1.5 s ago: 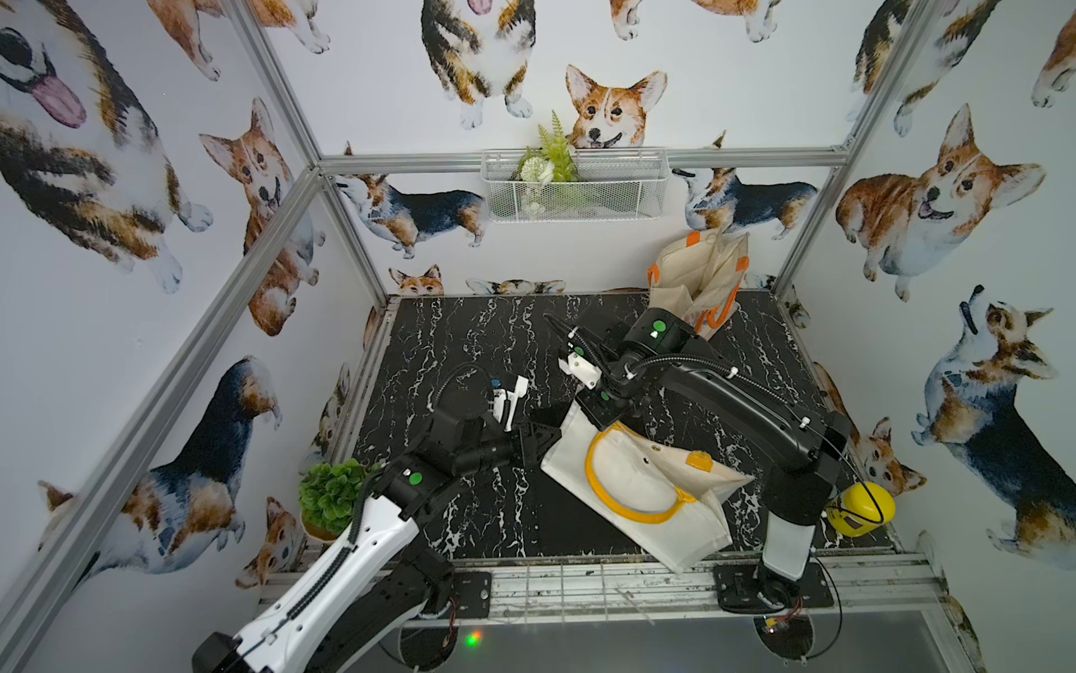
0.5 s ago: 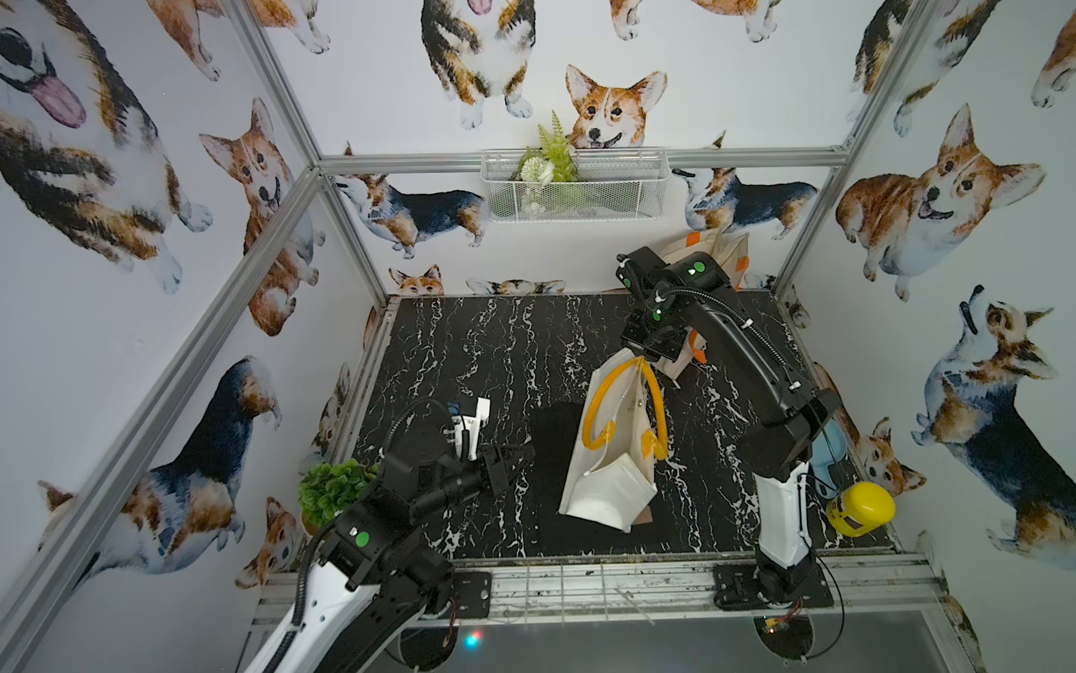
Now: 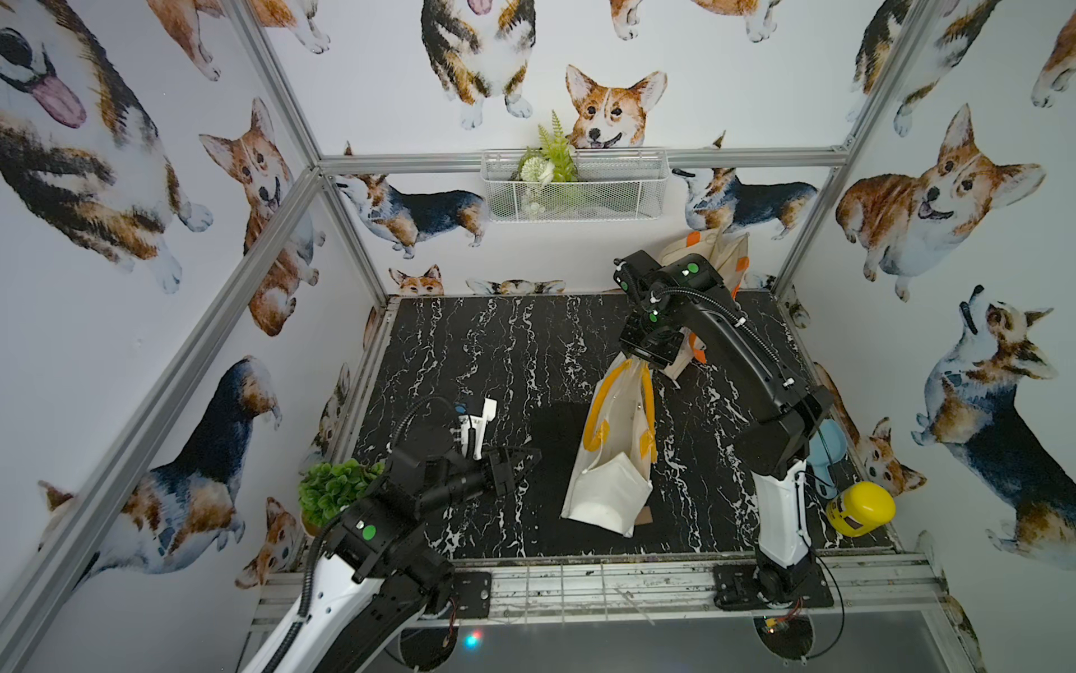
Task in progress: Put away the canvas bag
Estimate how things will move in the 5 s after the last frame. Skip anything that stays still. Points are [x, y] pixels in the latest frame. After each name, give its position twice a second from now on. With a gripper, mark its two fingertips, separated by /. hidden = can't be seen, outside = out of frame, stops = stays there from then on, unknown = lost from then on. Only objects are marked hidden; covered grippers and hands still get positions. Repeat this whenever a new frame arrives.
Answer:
printed canvas bag with yellow handles: [614, 446] [615, 442] [617, 438] [615, 437] [615, 439] [615, 439] [615, 440] [610, 443] [604, 448] [632, 448] [656, 478]
robot's left gripper: [526, 454]/[541, 454] [543, 451]/[558, 453] [582, 461]/[598, 469] [609, 468]/[625, 479] [619, 471]/[635, 484] [609, 472]/[627, 486] [604, 474]/[621, 488] [585, 483]/[586, 484] [599, 473]/[601, 476] [590, 469]/[590, 473] [575, 455]/[575, 458]
robot's right gripper: [629, 357]/[648, 367] [652, 369]/[680, 375] [661, 483]/[668, 483] [623, 466]/[630, 466] [622, 465]/[629, 466] [608, 481]/[616, 482] [608, 473]/[615, 474] [598, 457]/[604, 457] [667, 398]/[676, 399] [679, 385]/[690, 386] [678, 381]/[693, 382]

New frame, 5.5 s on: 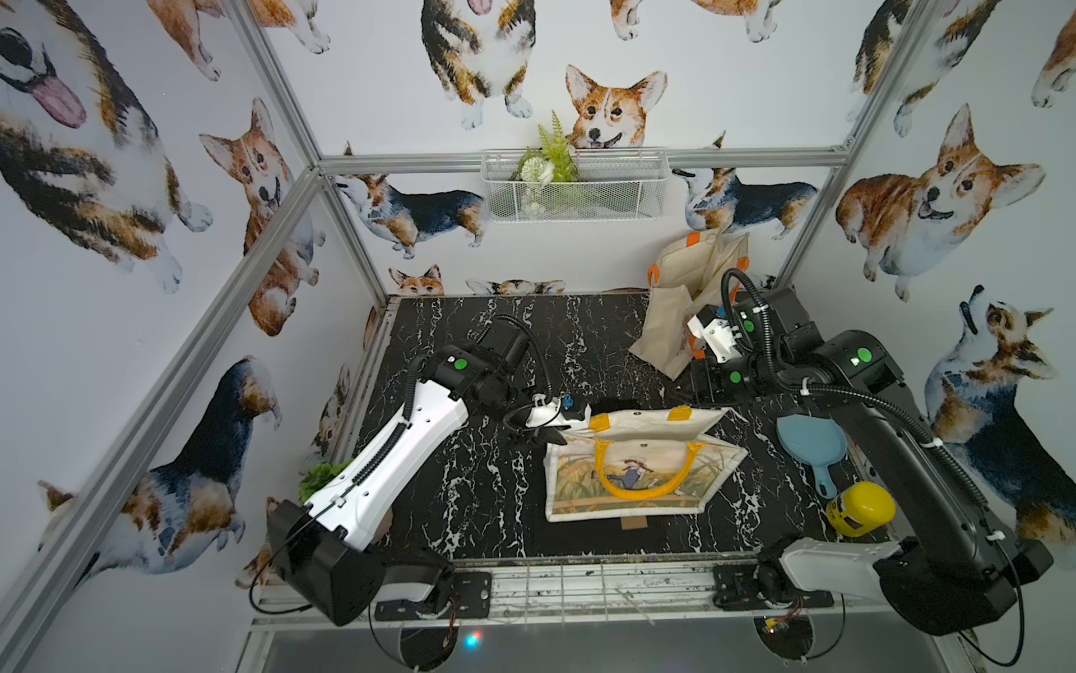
printed canvas bag with yellow handles: [639, 466] [638, 465] [638, 465] [638, 465] [641, 466] [642, 469] [642, 470] [641, 471] [636, 477] [628, 486] [627, 495]
robot's left gripper: [566, 439]/[566, 441] [565, 429]/[564, 457] [543, 433]/[557, 461] [552, 433]/[567, 457] [561, 449]/[564, 454] [565, 459]/[565, 461] [568, 458]/[568, 460] [567, 458]/[567, 460] [566, 451]/[570, 465] [571, 450]/[572, 451] [575, 457]/[576, 460]
robot's right gripper: [669, 390]/[686, 391] [641, 387]/[656, 385] [592, 401]/[604, 395] [567, 406]/[577, 400] [567, 412]/[576, 408] [574, 435]/[588, 420] [599, 460]/[607, 441] [615, 469]/[624, 448] [612, 454]/[612, 453] [599, 453]/[600, 452] [590, 469]/[599, 455]

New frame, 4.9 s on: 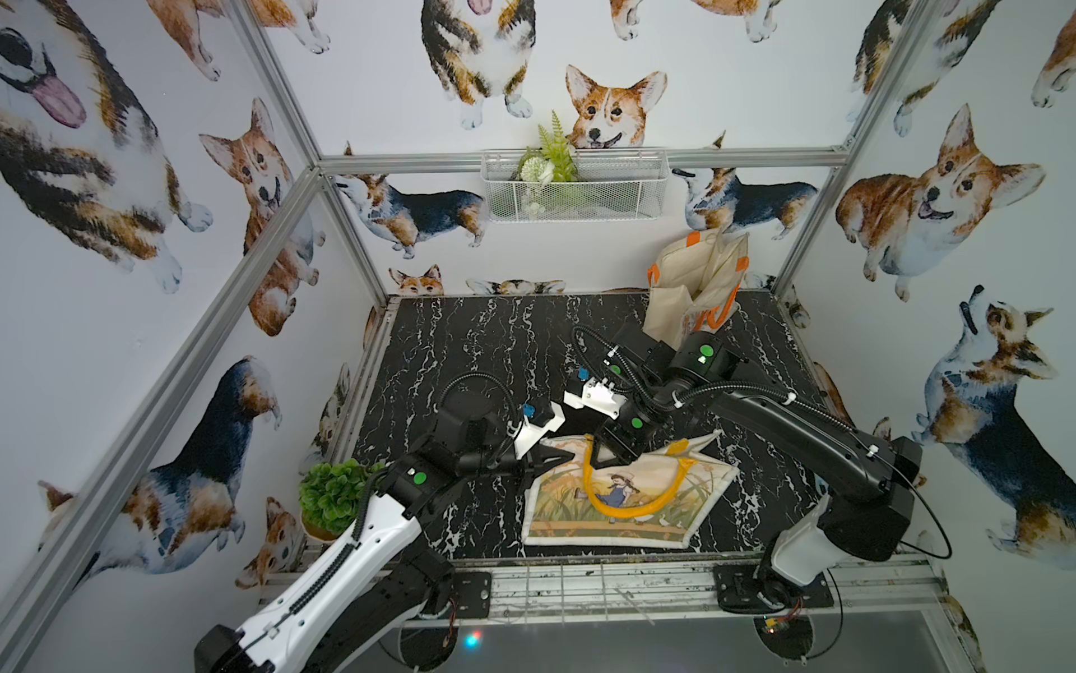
printed canvas bag with yellow handles: [625, 493] [635, 503] [641, 488] [642, 492] [648, 498] [649, 485] [668, 467] [687, 462] [694, 463] [692, 471] [685, 482]
robot's left gripper: [572, 453]/[573, 455] [583, 462]/[583, 465] [582, 461]/[583, 469] [583, 470]/[583, 472] [588, 476]/[588, 477] [590, 468]/[590, 473] [585, 451]/[591, 471] [580, 457]/[586, 475] [582, 473]/[583, 475] [584, 466]/[590, 482] [591, 481]/[591, 483]
robot's right gripper: [593, 465]/[602, 454] [588, 464]/[588, 463] [601, 447]/[603, 444] [599, 460]/[606, 448] [591, 464]/[591, 463] [597, 443]/[598, 440] [625, 421]/[627, 418] [637, 413]/[639, 411] [645, 416]/[647, 413] [632, 422]/[633, 419] [636, 413]/[638, 411]

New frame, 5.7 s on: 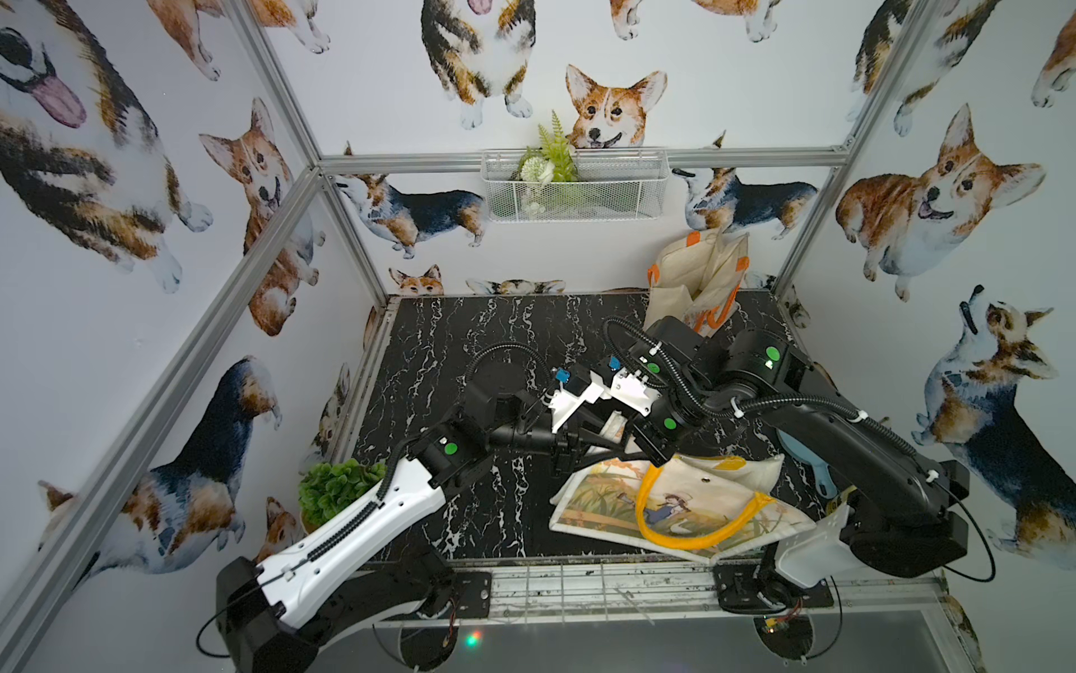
printed canvas bag with yellow handles: [676, 498] [675, 496] [634, 495] [602, 489] [591, 481] [591, 459] [591, 443] [595, 448] [601, 461] stops
robot's left gripper: [620, 440]/[623, 454] [626, 455]/[626, 457] [583, 446]/[583, 448] [551, 423]/[551, 425] [547, 416]/[547, 418] [546, 401]/[546, 403] [549, 376]/[550, 378] [546, 381]/[547, 381] [544, 405]/[553, 411] [546, 404]/[547, 405] [542, 392]/[543, 393]
robot's right gripper: [618, 456]/[620, 454] [626, 468]/[632, 461] [622, 476]/[629, 462] [638, 477]/[643, 463] [659, 499]/[663, 484] [670, 513]/[677, 490] [668, 492]/[677, 460] [662, 486]/[672, 451] [655, 500]/[664, 465] [663, 508]/[673, 472] [656, 511]/[667, 474]

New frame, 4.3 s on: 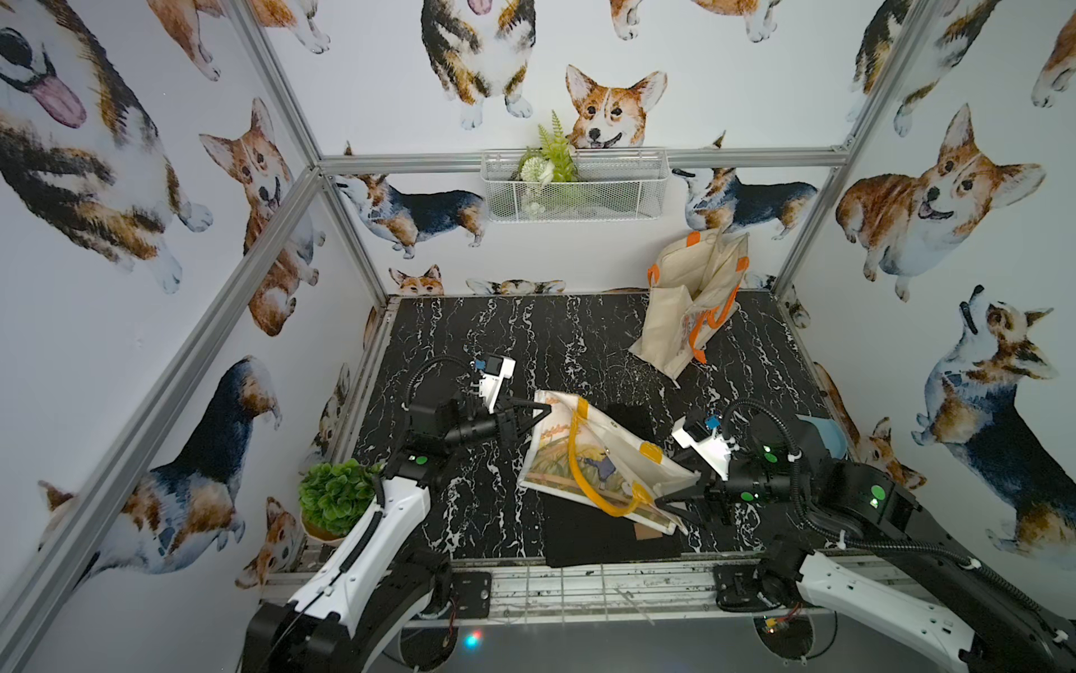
printed canvas bag with yellow handles: [600, 464] [596, 459] [594, 453] [595, 458] [612, 444] [625, 445] [621, 452] [613, 462] [615, 472] [617, 482] [614, 481]
robot's left gripper: [548, 408]/[549, 409] [543, 396]/[544, 396] [542, 388]/[543, 388] [539, 395]/[543, 396] [546, 403]/[547, 405] [545, 412]/[546, 413] [544, 417]/[545, 418] [535, 407]/[536, 406] [529, 435]/[531, 433] [537, 442]/[538, 440] [542, 436]/[544, 434]
robot's right gripper: [657, 501]/[667, 466] [659, 509]/[671, 472] [651, 509]/[664, 473] [664, 474]/[664, 474] [685, 446]/[687, 445] [708, 402]/[710, 402] [704, 414]/[706, 414] [684, 422]/[685, 423] [673, 427]/[674, 428] stops

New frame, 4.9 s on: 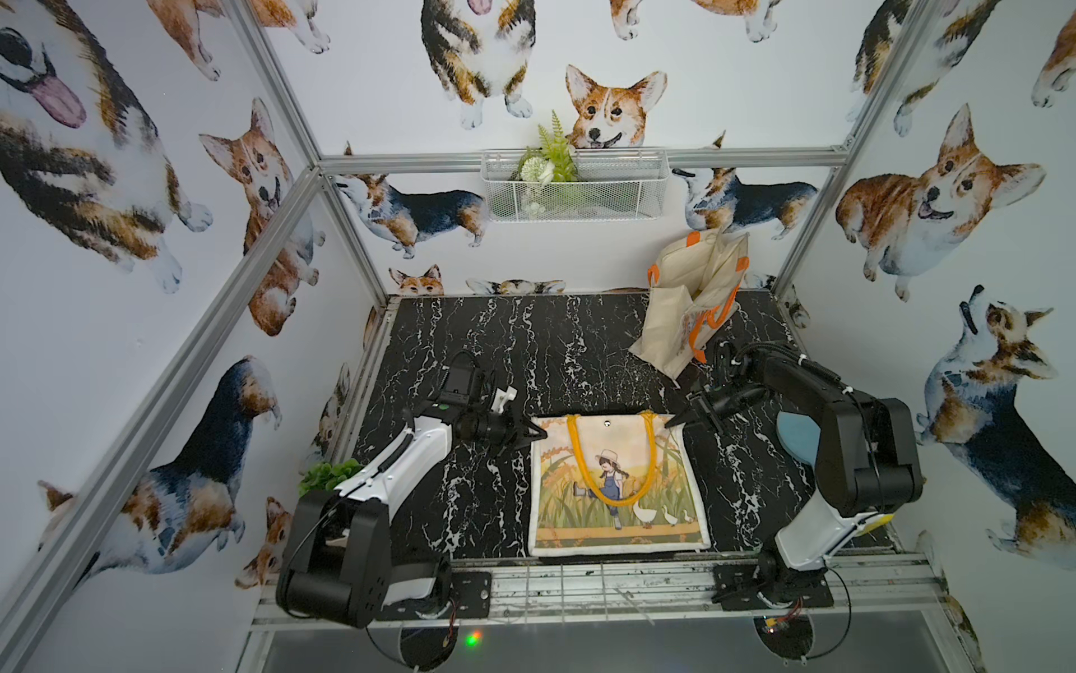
printed canvas bag with yellow handles: [615, 485] [608, 469] [606, 461] [607, 459] [608, 457] [606, 456] [603, 456] [600, 458] [598, 466] [602, 476] [604, 476]
robot's left gripper: [542, 437]/[543, 435] [526, 440]/[540, 427] [514, 465]/[530, 452] [518, 479]/[534, 464] [527, 487]/[538, 479] [530, 479]/[531, 478] [527, 491]/[528, 491] [529, 486]/[530, 485] [527, 502]/[527, 502] [518, 527]/[533, 511] [522, 514]/[542, 497]
robot's right gripper: [669, 426]/[670, 428] [667, 418]/[677, 433] [677, 430]/[699, 453] [674, 475]/[700, 495] [668, 479]/[689, 500] [676, 475]/[680, 479] [678, 476]/[678, 477] [677, 463]/[677, 464] [672, 480]/[672, 480] stops

